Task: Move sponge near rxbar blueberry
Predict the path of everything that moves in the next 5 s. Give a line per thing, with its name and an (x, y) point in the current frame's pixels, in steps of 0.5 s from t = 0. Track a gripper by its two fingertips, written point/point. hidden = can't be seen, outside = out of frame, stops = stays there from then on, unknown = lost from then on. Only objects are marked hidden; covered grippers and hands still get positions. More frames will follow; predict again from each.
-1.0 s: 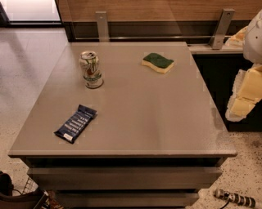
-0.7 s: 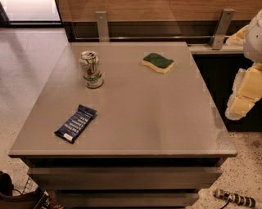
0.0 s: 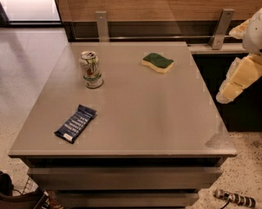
robot gripper: (221, 100)/(230, 33) (193, 83)/(216, 37) (177, 68)/(206, 33) (167, 60)/(198, 30) (161, 63)/(189, 35) (155, 67)/(180, 41) (152, 74)/(175, 49) (150, 75)/(168, 56) (149, 71)/(161, 58) stops

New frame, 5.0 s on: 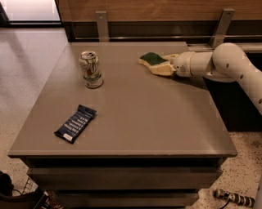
green and yellow sponge: (154, 62) (154, 62) (154, 62) (154, 62) (154, 62) (163, 58) (189, 45) (190, 48) (173, 70) (149, 91) (132, 107)
robot gripper: (151, 70)/(161, 59) (151, 70)/(161, 59) (151, 70)/(161, 59) (151, 70)/(161, 59) (151, 70)/(161, 59) (160, 67)/(171, 54) (185, 57)/(197, 40) (186, 61)/(199, 42) (169, 85)/(182, 64) (148, 107)/(158, 83) (133, 122)/(139, 98)

